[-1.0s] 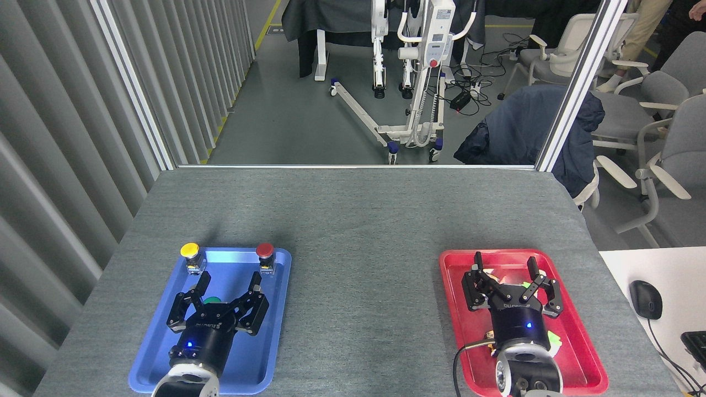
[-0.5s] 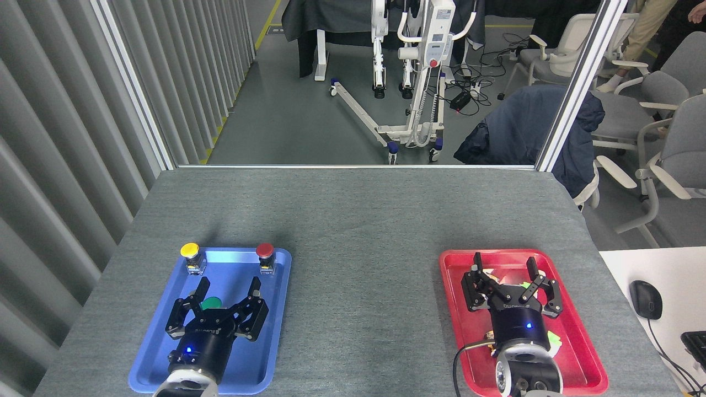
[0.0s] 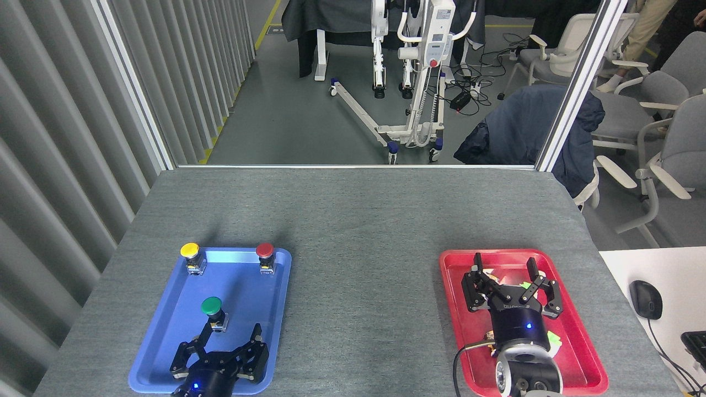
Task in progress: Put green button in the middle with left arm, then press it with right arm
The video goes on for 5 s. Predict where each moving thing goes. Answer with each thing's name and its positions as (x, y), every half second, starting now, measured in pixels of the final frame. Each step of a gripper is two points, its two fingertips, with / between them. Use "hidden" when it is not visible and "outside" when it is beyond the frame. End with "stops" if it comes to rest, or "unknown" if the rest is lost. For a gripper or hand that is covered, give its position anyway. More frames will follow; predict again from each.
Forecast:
green push button: (214, 313) (214, 313) (218, 312) (258, 292) (353, 291) (357, 303) stops
robot's left gripper: (210, 323)/(255, 322) (201, 317)/(244, 313) (216, 303)/(225, 302) (234, 283)/(234, 283) (361, 282)/(361, 282) (348, 291)/(375, 302) (344, 294)/(379, 311) (283, 286)/(321, 302) (194, 245)/(240, 249) (201, 249)/(247, 251) (203, 256)/(248, 258)
robot's right gripper: (528, 257)/(479, 254) (528, 256)/(479, 254) (528, 257)/(478, 254) (529, 256)/(479, 254) (530, 257)/(480, 254) (532, 258)/(482, 255) (528, 256)/(486, 254) (455, 242)/(455, 242) (377, 276)/(377, 276) (353, 282)/(353, 282) (352, 286)/(352, 286)

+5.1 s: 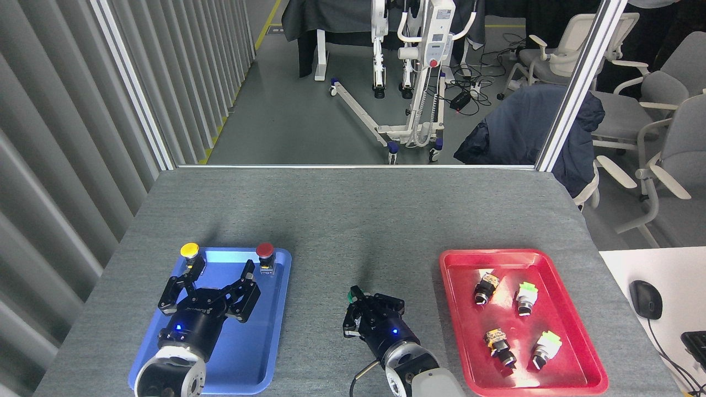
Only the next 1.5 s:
robot's right gripper: (353, 288)/(353, 288) (353, 292)/(353, 292) (423, 234)/(379, 238) (520, 282)/(470, 274)

